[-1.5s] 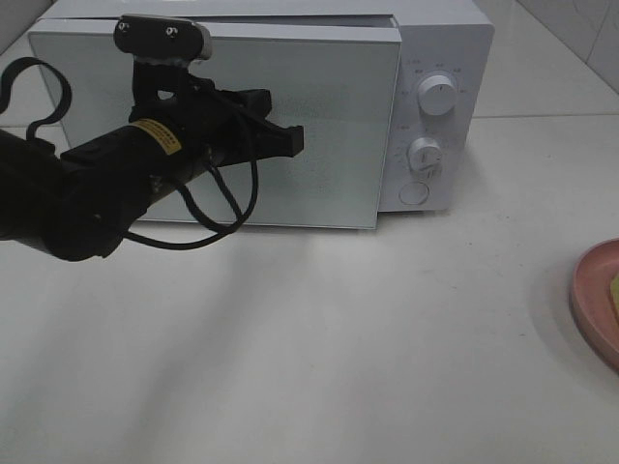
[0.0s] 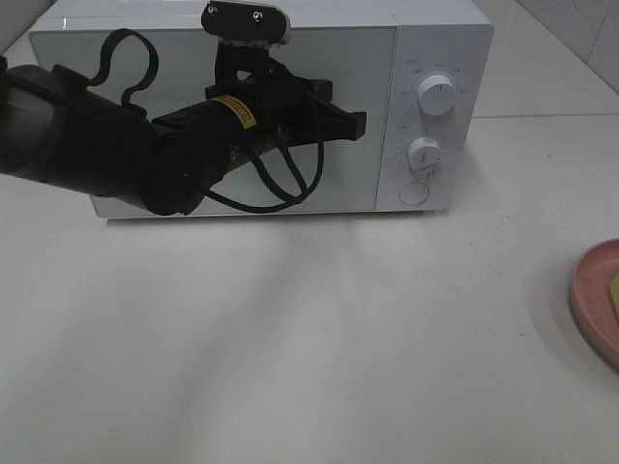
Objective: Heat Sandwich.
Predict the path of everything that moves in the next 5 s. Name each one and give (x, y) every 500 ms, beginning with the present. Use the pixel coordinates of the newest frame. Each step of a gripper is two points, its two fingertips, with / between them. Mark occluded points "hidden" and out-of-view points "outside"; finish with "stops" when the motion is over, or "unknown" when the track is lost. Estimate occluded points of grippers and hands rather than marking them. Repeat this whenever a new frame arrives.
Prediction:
black gripper: (362, 120)/(331, 93) (331, 141)/(301, 113) (296, 201)/(278, 181) (238, 264)/(226, 239) outside outside outside outside outside outside outside

